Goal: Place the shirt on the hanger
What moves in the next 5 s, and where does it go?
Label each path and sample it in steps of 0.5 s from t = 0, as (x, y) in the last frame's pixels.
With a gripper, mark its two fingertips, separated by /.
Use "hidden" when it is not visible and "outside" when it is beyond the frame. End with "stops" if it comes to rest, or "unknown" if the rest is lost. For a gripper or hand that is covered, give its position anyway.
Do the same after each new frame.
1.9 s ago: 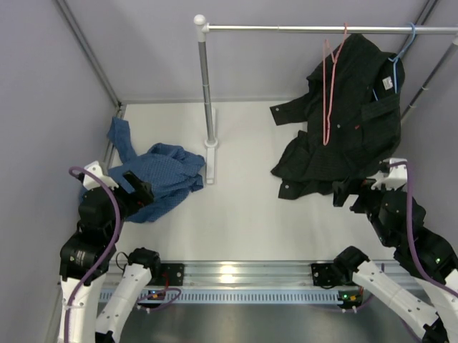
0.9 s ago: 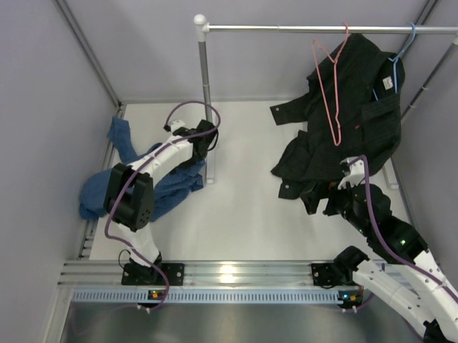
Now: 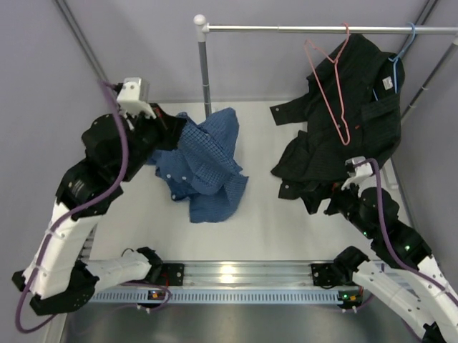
blue checked shirt: (200, 163) (214, 179) (227, 193) (236, 201) (242, 210) stops
robot's left gripper: (186, 119)/(186, 119) (205, 193)/(205, 193) (236, 188)/(236, 188) (300, 224)/(305, 229) (210, 195)/(235, 190) (167, 208)/(181, 188) (167, 197)/(178, 176) (184, 180)/(196, 161) (205, 181)/(205, 180) (199, 148)/(199, 147) (223, 162)/(223, 162)
robot's right gripper: (300, 191)/(324, 186) (275, 210)/(292, 200) (274, 200)/(294, 195) (313, 170)/(339, 169) (306, 174)/(334, 174) (287, 179)/(312, 176) (278, 181)/(301, 176) (272, 188)/(294, 180) (268, 190)/(289, 182) (250, 185)/(269, 176) (229, 177)/(248, 167)

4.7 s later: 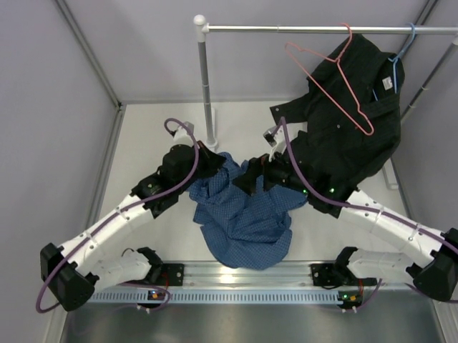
blue checked shirt: (245, 210) (244, 211) (243, 211) (243, 208) (247, 206) (249, 206) (249, 206) (236, 175) (213, 185) (221, 224) (218, 226)
robot's left gripper: (223, 158)/(223, 157) (223, 162)/(223, 162) (223, 162)/(223, 162) (203, 143)/(229, 137) (208, 180)/(231, 181) (220, 168)/(234, 168) (231, 172)/(231, 172) (188, 106)/(188, 106) (194, 105)/(194, 105) (229, 188)/(229, 188) (218, 173)/(218, 173)
robot's right gripper: (233, 181)/(251, 169) (227, 182)/(244, 174) (236, 177)/(241, 176) (255, 160)/(255, 160) (282, 155)/(282, 155) (286, 165)/(286, 165) (285, 165)/(286, 165) (265, 140)/(265, 140) (287, 129)/(287, 129) (279, 196)/(283, 197) (302, 140)/(328, 139)

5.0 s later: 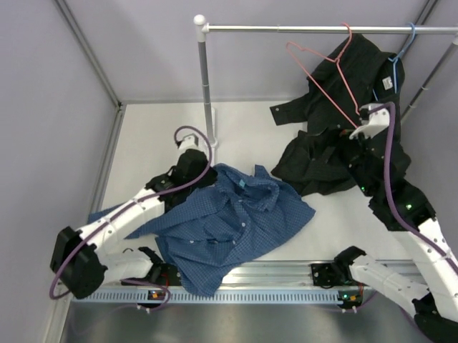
pink wire hanger: (332, 80) (332, 80) (332, 80) (331, 81) (333, 81) (335, 78) (338, 74) (330, 74) (319, 98) (283, 170) (281, 180)
robot's left gripper: (215, 173)/(215, 173) (227, 176)/(227, 176) (228, 179)/(228, 179) (227, 179)/(228, 179) (226, 180)/(227, 180) (226, 180)/(226, 180) (225, 180)/(225, 180) (223, 179)/(224, 179) (225, 169)/(225, 168) (219, 157)/(219, 157) (228, 158)/(229, 158)
robot's right gripper: (306, 136)/(334, 136) (338, 113)/(372, 110) (341, 103)/(357, 99) (343, 102)/(348, 101) (340, 108)/(344, 107) (335, 109)/(336, 109) (339, 98)/(339, 98) (335, 93)/(335, 93) (329, 119)/(329, 119) (299, 196)/(299, 196) (297, 201)/(297, 201)

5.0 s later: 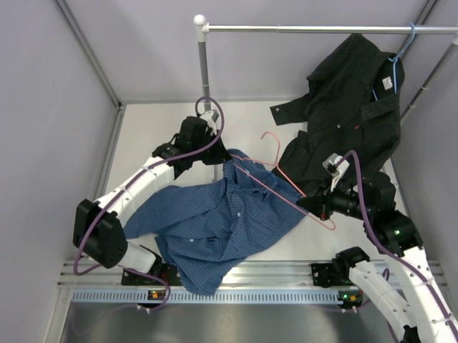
blue checked shirt: (218, 219) (216, 219) (212, 220) (210, 220) (208, 215) (210, 216) (212, 218) (211, 217) (211, 218) stops
pink wire hanger: (281, 180) (268, 177) (250, 184) (245, 188) (251, 174) (252, 179) (255, 184) (257, 188) (255, 194) (254, 196) (252, 191)
robot's left gripper: (230, 158)/(230, 158) (239, 166)/(240, 166) (226, 168)/(227, 168) (241, 176)/(241, 176) (227, 163)/(227, 163) (245, 176)/(247, 177) (221, 152)/(241, 180) (238, 135)/(241, 169) (248, 171)/(240, 197) (250, 178)/(245, 194) (248, 185)/(248, 186)
robot's right gripper: (296, 201)/(296, 201) (285, 196)/(285, 196) (267, 200)/(267, 200) (261, 206)/(261, 206) (265, 191)/(265, 191) (263, 193)/(263, 193) (267, 195)/(267, 195) (269, 200)/(270, 200) (269, 205)/(269, 204) (268, 206)/(268, 206) (269, 206)/(271, 198)

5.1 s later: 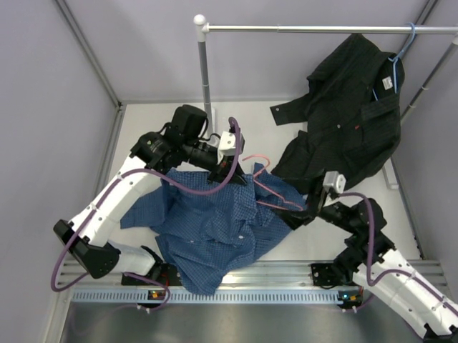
blue checked shirt: (211, 221) (210, 219) (210, 218) (210, 218) (213, 218) (218, 217) (221, 217) (223, 215) (225, 213) (226, 211) (224, 203)
pink wire hanger: (252, 189) (244, 173) (244, 167) (245, 167) (244, 166) (243, 168) (245, 168) (247, 166) (251, 162) (251, 157) (243, 142)
robot's left gripper: (247, 182)/(247, 183) (246, 163)/(246, 163) (244, 161)/(245, 162) (244, 162)/(245, 163) (244, 160)/(244, 161) (238, 163)/(239, 164) (236, 167)/(236, 167) (237, 166)/(237, 167) (238, 157)/(238, 158) (233, 154)/(234, 155) (234, 135)/(234, 136)
robot's right gripper: (271, 207)/(282, 180) (280, 201)/(288, 196) (268, 198)/(273, 197) (266, 196)/(268, 195) (268, 198)/(268, 198) (289, 181)/(289, 181) (296, 172)/(296, 172) (302, 160)/(302, 160) (305, 163)/(305, 163) (297, 164)/(297, 164) (269, 174)/(269, 174)

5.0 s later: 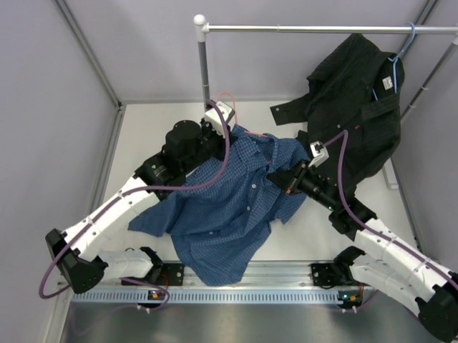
blue checked shirt: (224, 202) (228, 210) (230, 213) (231, 217) (232, 217) (241, 211) (258, 208) (270, 206) (273, 207) (267, 214) (266, 217)
pink wire hanger: (243, 141) (253, 156) (255, 171) (257, 184) (264, 185) (285, 176) (302, 175) (316, 172) (318, 172) (308, 180) (304, 184)
robot's left gripper: (235, 135)/(236, 135) (249, 156)/(249, 156) (247, 155)/(248, 156) (256, 175)/(256, 176) (254, 164)/(257, 183) (192, 156)/(216, 172) (205, 169)/(206, 170) (194, 159)/(194, 159) (209, 139)/(232, 158) (272, 168)/(268, 197) (277, 185)/(274, 197)
robot's right gripper: (267, 175)/(267, 175) (265, 176)/(265, 176) (279, 190)/(291, 177) (255, 175)/(262, 157) (252, 163)/(252, 163) (287, 150)/(288, 150) (299, 153)/(300, 152) (328, 143)/(329, 143) (324, 146)/(324, 146) (310, 159)/(311, 158) (303, 166)/(303, 166)

